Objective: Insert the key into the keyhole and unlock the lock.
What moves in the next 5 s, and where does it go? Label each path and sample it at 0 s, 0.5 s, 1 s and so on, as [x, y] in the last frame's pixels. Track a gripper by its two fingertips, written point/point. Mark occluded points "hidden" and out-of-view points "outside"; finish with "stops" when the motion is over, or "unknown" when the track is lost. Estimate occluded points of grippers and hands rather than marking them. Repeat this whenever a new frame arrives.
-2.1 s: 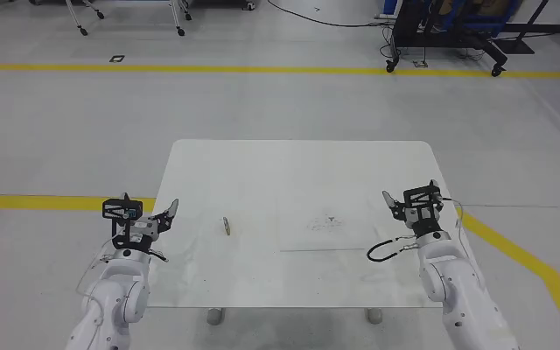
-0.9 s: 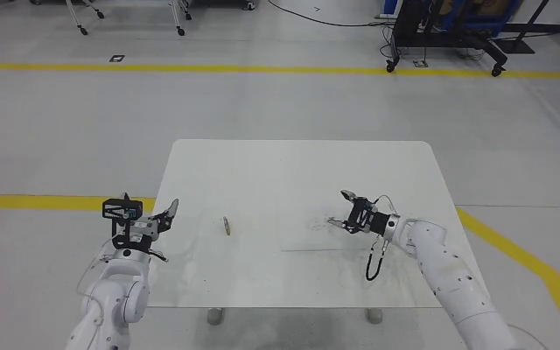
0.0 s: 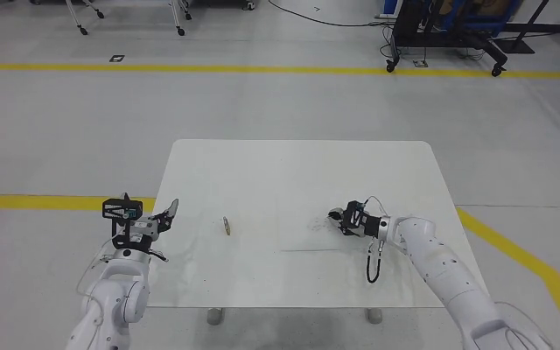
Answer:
small metal key: [332, 218] [333, 216] [333, 215] [333, 214] [333, 214] [333, 214] [335, 207] [336, 199] [336, 189] [334, 179] [331, 176]
robot's left gripper: [128, 194]/[184, 202] [128, 194]/[184, 201] [128, 194]/[184, 201] [182, 172]/[229, 198] [282, 183]/[307, 224] [290, 188]/[307, 229] [292, 182]/[312, 221] [264, 143]/[298, 180] [264, 144]/[298, 181] [253, 139]/[298, 167] [256, 149]/[299, 169]
robot's right gripper: [327, 219]/[328, 215] [330, 214]/[330, 214] [330, 212]/[331, 212] [330, 212]/[331, 212] [330, 212]/[331, 212] [330, 212]/[331, 212] [330, 212]/[331, 212] [330, 207]/[330, 207] [337, 188]/[337, 187] [338, 176]/[338, 175] [340, 166]/[340, 166]

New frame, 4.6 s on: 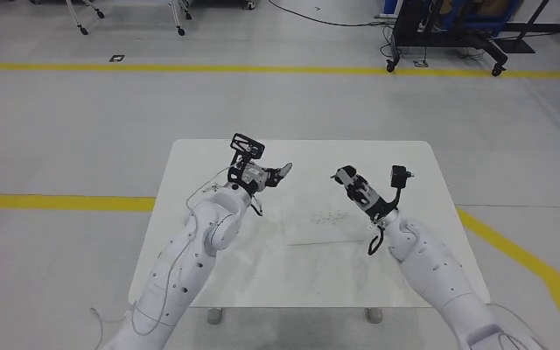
small metal key: [333, 177] [330, 175] [326, 174] [315, 176] [312, 176] [310, 176] stops
robot's left gripper: [253, 146]/[297, 169] [260, 155]/[301, 167] [282, 175]/[309, 169] [300, 175]/[313, 169] [306, 176]/[314, 172] [310, 176]/[311, 175] [309, 173]/[309, 173] [306, 170]/[307, 170] [304, 171]/[310, 168] [307, 172]/[309, 170] [308, 172]/[308, 172]
robot's right gripper: [338, 170]/[338, 170] [330, 174]/[330, 174] [331, 166]/[331, 166] [317, 169]/[317, 169] [314, 170]/[314, 170] [312, 171]/[311, 171] [311, 173]/[311, 173] [312, 176]/[311, 176] stops

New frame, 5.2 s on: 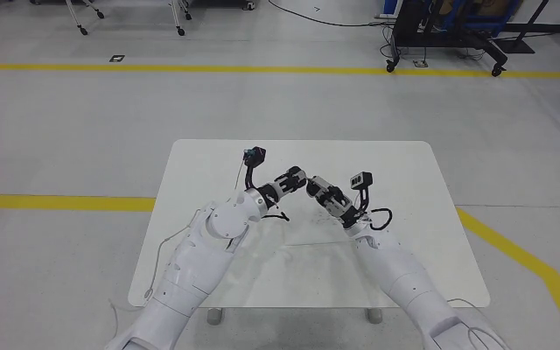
small metal key: [307, 178] [306, 172] [307, 181] [312, 187] [312, 187] [314, 188] [319, 187] stops
robot's left gripper: [307, 172]/[307, 172] [302, 164]/[303, 163] [306, 174]/[306, 174] [311, 180]/[311, 180] [311, 179]/[312, 179] [313, 181]/[314, 180] [306, 179]/[317, 175] [291, 174]/[318, 167] [231, 183]/[276, 195] [195, 218]/[245, 228] [204, 223]/[238, 221]
robot's right gripper: [314, 176]/[309, 180] [332, 174]/[308, 188] [324, 190]/[315, 191] [314, 191]/[310, 190] [316, 191]/[312, 192] [316, 191]/[316, 191] [318, 193]/[318, 193] [325, 189]/[324, 189] stops

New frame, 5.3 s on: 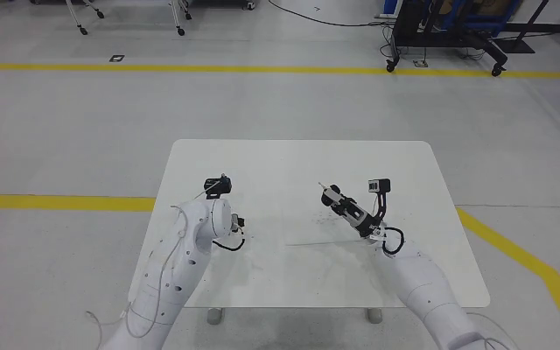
small metal key: [322, 185] [322, 185] [322, 185] [322, 185] [322, 185] [321, 185] [316, 180] [313, 174] [304, 170] [297, 171] [308, 162]
brass padlock: hidden hidden hidden hidden [254, 212] [268, 189] [269, 184] [280, 187] [294, 202] [294, 194] [301, 194]
robot's left gripper: [222, 224]/[245, 223] [221, 223]/[241, 222] [230, 221]/[231, 221] [236, 221]/[237, 221] [254, 209]/[254, 209] [266, 186]/[266, 186] [270, 182]/[270, 181] [275, 181]/[275, 180] [291, 200]/[291, 200] [291, 190]/[291, 190] [302, 198]/[302, 197]
robot's right gripper: [325, 189]/[324, 189] [325, 189]/[324, 189] [325, 189]/[324, 189] [325, 189]/[324, 189] [325, 189]/[324, 189] [325, 189]/[324, 189] [315, 185]/[315, 185] [316, 178]/[316, 178] [305, 174]/[304, 174] [298, 176]/[298, 176] [307, 165]/[307, 165]

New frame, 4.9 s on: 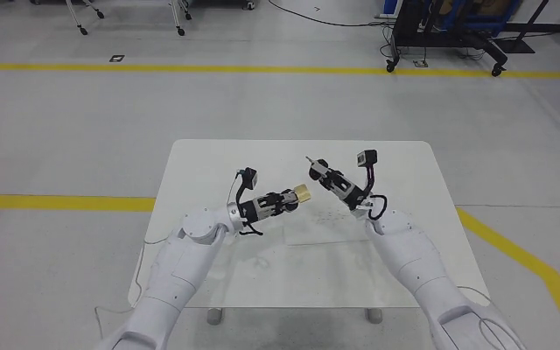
small metal key: [310, 160] [300, 167] [303, 173] [312, 175] [320, 178] [319, 178] [319, 184] [323, 183] [318, 187] [318, 193] [321, 193]
brass padlock: [300, 193] [304, 198] [301, 197] [299, 190] [298, 183] [298, 183] [302, 185] [303, 181] [303, 181] [307, 184] [309, 188]
robot's left gripper: [299, 195]/[299, 195] [303, 199]/[303, 199] [297, 188]/[297, 188] [293, 182]/[293, 182] [303, 175]/[303, 175] [302, 175]/[302, 175] [305, 176]/[305, 176] [305, 172]/[305, 172] [305, 173]/[305, 173] [309, 176]/[309, 175] [311, 178]/[311, 178]
robot's right gripper: [312, 163]/[312, 163] [302, 170]/[302, 170] [305, 176]/[304, 176] [309, 174]/[309, 174] [322, 181]/[322, 181] [322, 182]/[322, 182] [322, 186]/[322, 186] [325, 185]/[325, 185] [321, 190]/[321, 190] [318, 196]/[318, 197] [323, 195]/[323, 195]

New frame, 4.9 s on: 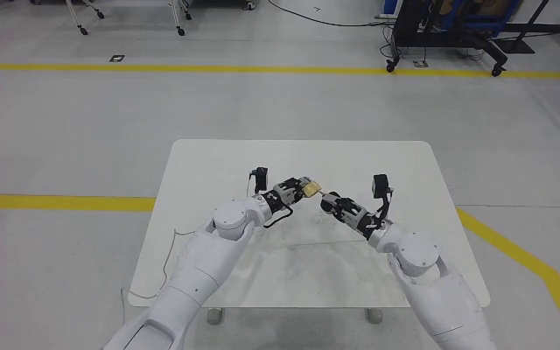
small metal key: [321, 193] [318, 193] [318, 191] [317, 190] [314, 188] stops
brass padlock: [310, 188] [308, 186] [309, 186] [310, 185] [308, 183] stops
robot's left gripper: [312, 179]/[312, 179] [311, 179]/[311, 178] [311, 179]/[311, 179] [311, 179]/[311, 178] [310, 177]/[310, 176] [304, 168]/[304, 168] [304, 166]/[304, 166] [305, 167]/[305, 167] stops
robot's right gripper: [322, 195]/[322, 195] [321, 196]/[321, 196] [322, 193]/[322, 193] [317, 192]/[318, 192] [315, 185]/[318, 196] [317, 179]/[324, 206] [324, 176]/[317, 206] [313, 182]/[310, 196] [312, 187]/[311, 193] [313, 184]/[312, 189] [314, 182]/[312, 192]

